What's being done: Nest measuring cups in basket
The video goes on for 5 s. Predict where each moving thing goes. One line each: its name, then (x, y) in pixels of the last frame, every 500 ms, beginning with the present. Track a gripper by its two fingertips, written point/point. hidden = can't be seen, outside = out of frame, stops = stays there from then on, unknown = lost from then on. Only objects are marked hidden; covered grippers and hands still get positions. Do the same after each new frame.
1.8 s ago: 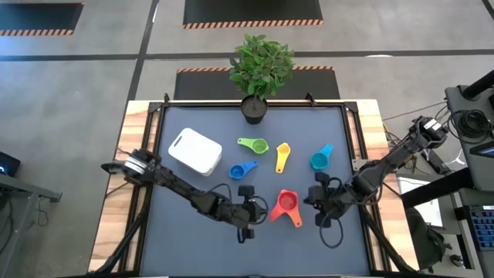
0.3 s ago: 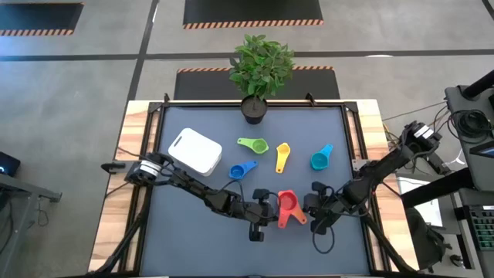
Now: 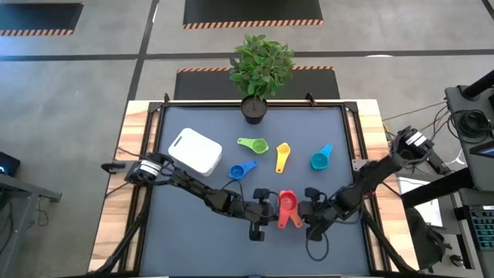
robot's left gripper: (278, 219)/(278, 219) (275, 218)/(275, 218) (277, 222)/(277, 222) (281, 223)/(281, 223) (277, 227)/(277, 227) (279, 226)/(279, 226) (281, 226)/(281, 226) (283, 227)/(283, 227) (281, 226)/(281, 226) (270, 213)/(270, 213) (250, 183)/(250, 183)
robot's right gripper: (298, 218)/(298, 218) (295, 220)/(295, 220) (296, 219)/(296, 219) (294, 221)/(294, 221) (296, 221)/(296, 221) (296, 221)/(296, 221) (293, 223)/(293, 223) (293, 223)/(293, 223) (300, 217)/(300, 217) (301, 204)/(301, 204) (296, 195)/(296, 195)

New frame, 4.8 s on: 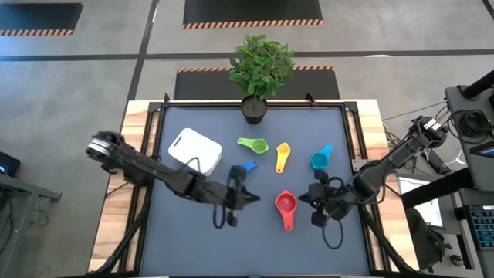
teal measuring cup: (321, 158) (321, 158) (321, 158) (321, 158) (321, 158) hidden hidden hidden hidden hidden (301, 164)
robot's left gripper: (259, 197)/(259, 197) (236, 169)/(236, 169) (233, 162)/(233, 162) stops
robot's right gripper: (298, 198)/(298, 198) (293, 188)/(293, 188) (289, 178)/(289, 178) (283, 166)/(283, 166) (313, 167)/(313, 167) (318, 169)/(319, 162) (314, 170)/(315, 162) (318, 172)/(320, 165) (309, 169)/(309, 168) (294, 168)/(297, 164) (307, 162)/(307, 155)

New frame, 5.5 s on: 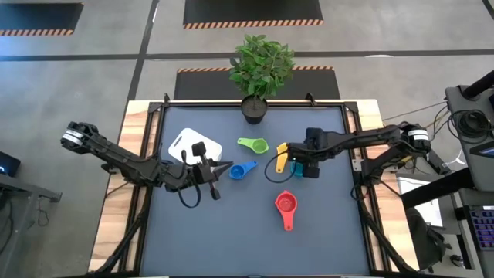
teal measuring cup: (301, 164) (301, 164) (302, 164) (301, 163) (299, 159) (294, 179) (290, 201) (290, 203) (290, 204) hidden (292, 203)
robot's right gripper: (307, 157)/(308, 147) (315, 165)/(311, 153) (311, 164)/(307, 152) (310, 166)/(308, 158) (308, 163)/(308, 157) (299, 180)/(301, 174) (295, 206)/(299, 202) (294, 204)/(295, 203) (279, 196)/(279, 196) (277, 198)/(277, 198) (293, 196)/(293, 196)

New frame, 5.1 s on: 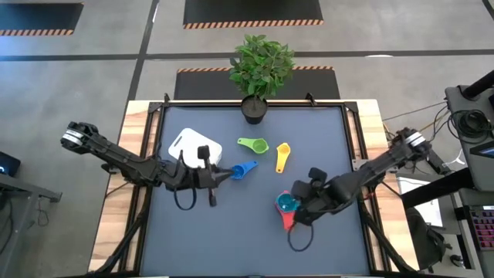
robot's left gripper: (237, 172)/(237, 172) (250, 188)/(250, 188) (256, 193)/(256, 193) (256, 194)/(256, 194) (255, 196)/(255, 196) (255, 196)/(255, 196) (258, 204)/(258, 204) (276, 223)/(276, 223) (279, 225)/(279, 225) stops
robot's right gripper: (299, 195)/(299, 195) (310, 196)/(310, 196) (306, 205)/(306, 205) (303, 217)/(303, 217) (303, 213)/(303, 213) (297, 224)/(297, 224) (296, 217)/(296, 217) (298, 217)/(298, 217) (297, 224)/(297, 224) (294, 225)/(294, 225) (292, 222)/(292, 222)

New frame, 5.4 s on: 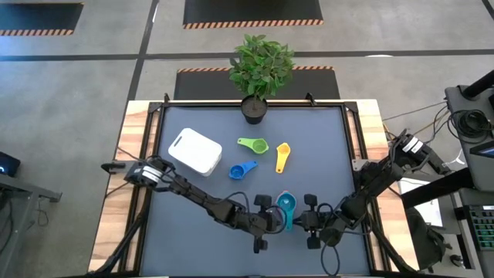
robot's left gripper: (279, 223)/(279, 223) (282, 225)/(282, 225) (280, 223)/(280, 223) (265, 210)/(265, 210) (256, 196)/(256, 196) (254, 167)/(254, 167) (246, 143)/(246, 145) (248, 138)/(247, 149) stops
robot's right gripper: (292, 222)/(292, 222) (292, 223)/(292, 223) (296, 221)/(296, 221) (300, 215)/(300, 215) (298, 206)/(299, 206) (300, 198)/(300, 198) stops

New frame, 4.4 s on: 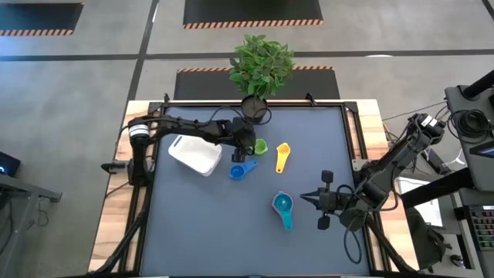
green measuring cup: (254, 145) (255, 146) (256, 147) (257, 149) (257, 152) (271, 186) (278, 203) stops
robot's left gripper: (249, 138)/(248, 149) (250, 139)/(249, 150) (250, 142)/(249, 147) (252, 143)/(252, 145) (255, 146)/(255, 146) (269, 179)/(269, 179) (274, 198)/(274, 198) (278, 201)/(278, 201) (278, 200)/(277, 201) (278, 201)/(277, 207) (270, 208)/(269, 217)

